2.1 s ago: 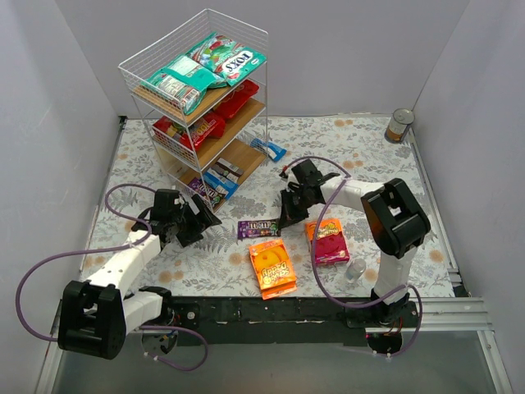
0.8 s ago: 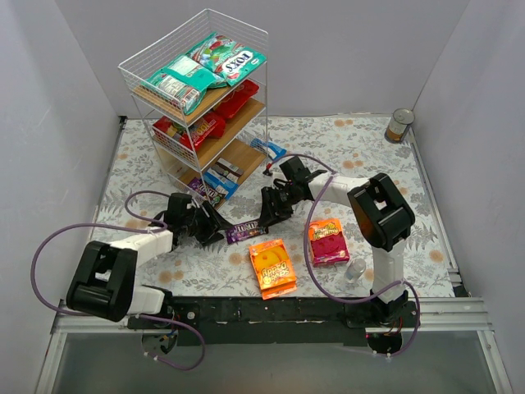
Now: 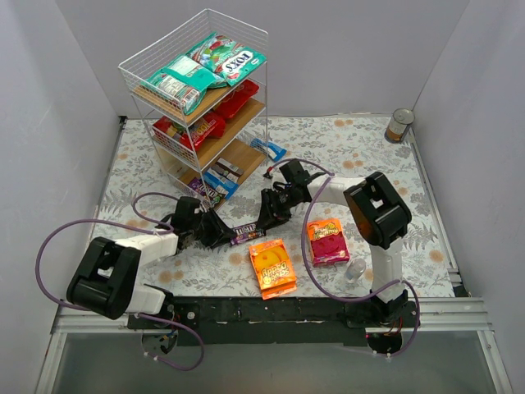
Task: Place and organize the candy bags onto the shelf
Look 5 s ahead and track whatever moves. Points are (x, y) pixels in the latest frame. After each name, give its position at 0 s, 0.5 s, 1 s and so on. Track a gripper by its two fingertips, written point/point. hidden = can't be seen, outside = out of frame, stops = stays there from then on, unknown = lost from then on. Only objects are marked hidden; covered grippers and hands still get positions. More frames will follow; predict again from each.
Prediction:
purple M&M's candy bag: (245, 233) (244, 234) (246, 229) (253, 200) (244, 146) (241, 144) (239, 152) (235, 159) stops
robot's left gripper: (231, 239)/(236, 235) (233, 239)/(236, 236) (230, 241)/(239, 234) (210, 232)/(231, 218) (184, 213)/(206, 199) (178, 214)/(201, 198) stops
robot's right gripper: (256, 228)/(263, 229) (255, 229)/(259, 230) (257, 229)/(257, 229) (270, 195)/(270, 195) (255, 143)/(255, 143) (253, 145)/(253, 145) (254, 162)/(254, 162) (248, 168)/(248, 168) (246, 161)/(252, 170) (278, 157)/(284, 167) (283, 155)/(288, 164)

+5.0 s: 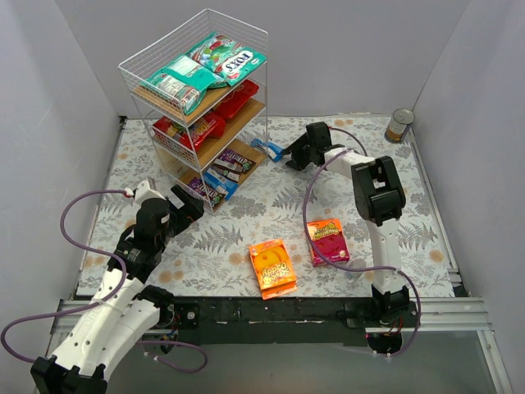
blue candy bag: (268, 149) (268, 148) (266, 147) (278, 153) (292, 158) (284, 156) (259, 146) (250, 146) (249, 148) stops
robot's right gripper: (281, 154)/(287, 163) (276, 149)/(281, 159) (276, 155)/(276, 155) (289, 160)/(289, 160) (296, 151)/(296, 151) (285, 150)/(285, 150) (260, 143)/(260, 143) (250, 143)/(250, 143) (256, 145)/(256, 145) (263, 158)/(263, 158) (261, 161)/(261, 161)

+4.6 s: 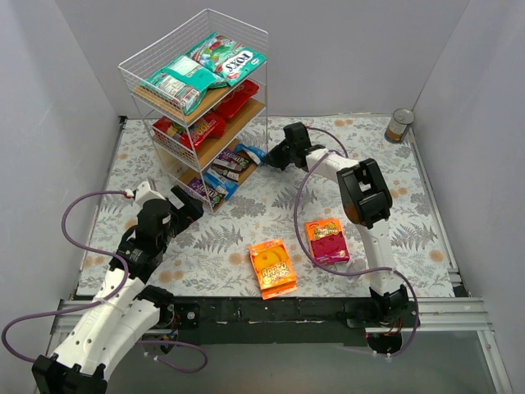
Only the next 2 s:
robot's right gripper: (263, 160)/(263, 160) (261, 160)/(261, 160) (256, 157)/(258, 159) (259, 156)/(265, 163) (277, 144)/(289, 154)

